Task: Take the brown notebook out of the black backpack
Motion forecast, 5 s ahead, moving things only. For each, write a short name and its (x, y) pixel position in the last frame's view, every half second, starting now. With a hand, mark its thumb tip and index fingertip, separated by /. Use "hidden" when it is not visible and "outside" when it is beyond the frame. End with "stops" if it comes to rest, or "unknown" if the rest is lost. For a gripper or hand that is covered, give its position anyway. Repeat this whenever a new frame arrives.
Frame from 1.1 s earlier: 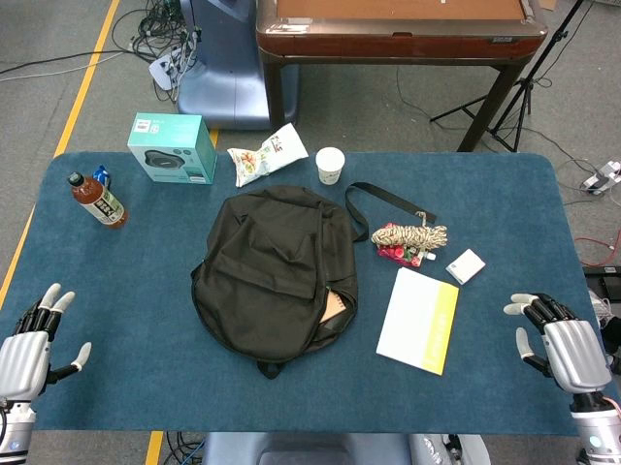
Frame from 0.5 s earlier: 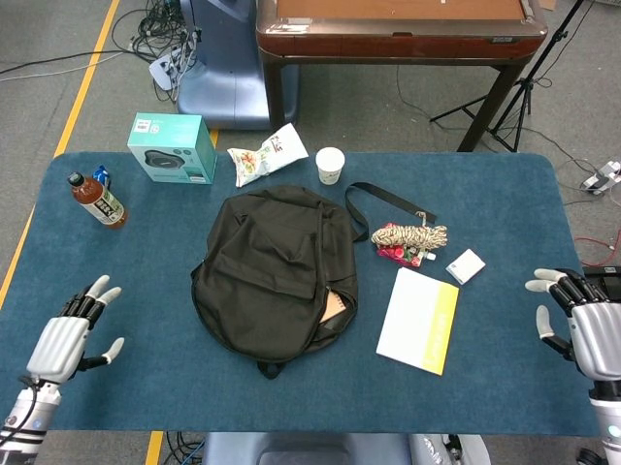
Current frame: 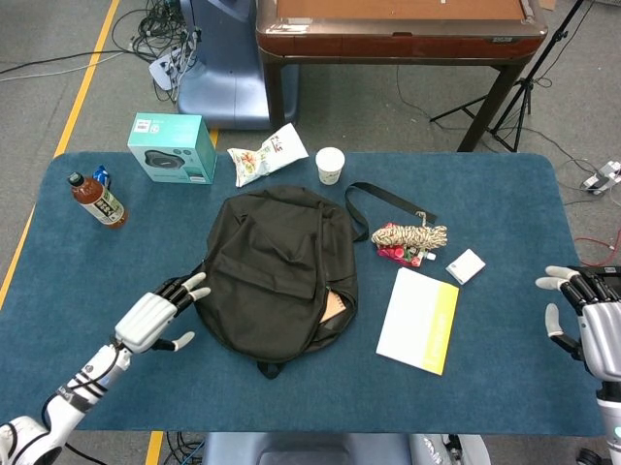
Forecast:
left robot hand: (192, 334)/(209, 290) (223, 327)/(249, 292) (233, 324)/(244, 305) (239, 300)/(245, 294) (249, 266)/(255, 260) (258, 233)/(264, 228) (261, 225)/(266, 220) (258, 223)/(263, 218) (255, 222)/(260, 218) stops
right robot hand: (551, 305)/(537, 283) (557, 309)/(542, 287) (564, 314)/(548, 291) (560, 316)/(544, 294) (493, 329)/(475, 310) (411, 338)/(392, 325) (348, 331)/(331, 318) (322, 336)/(306, 311) (314, 335)/(297, 307) (310, 335)/(293, 307) (307, 331)/(290, 305)

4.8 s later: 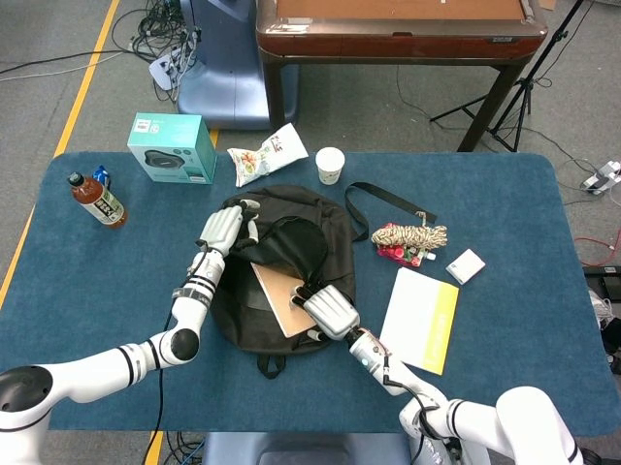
brown spiral notebook: (298, 287) (296, 285) (293, 277) (290, 268) (284, 271) (302, 318) (372, 325) (415, 312) (394, 315) (377, 311) (355, 280)
left robot hand: (251, 222)/(256, 218) (249, 222)/(255, 218) (247, 221)/(253, 217) (246, 218)/(252, 214) (243, 212)/(248, 207) (240, 215)/(245, 210) (244, 233)/(250, 229) (252, 264)/(254, 243) (243, 274)/(240, 218) (226, 273)/(219, 217) (216, 276)/(213, 218)
right robot hand: (309, 332)/(291, 306) (305, 329)/(288, 303) (299, 318)/(284, 300) (297, 303)/(286, 292) (302, 299)/(293, 288) (325, 302)/(316, 294) (396, 298)/(380, 294) (446, 285)/(430, 277) (417, 283)/(405, 276) (394, 273)/(383, 264) (366, 257)/(350, 216)

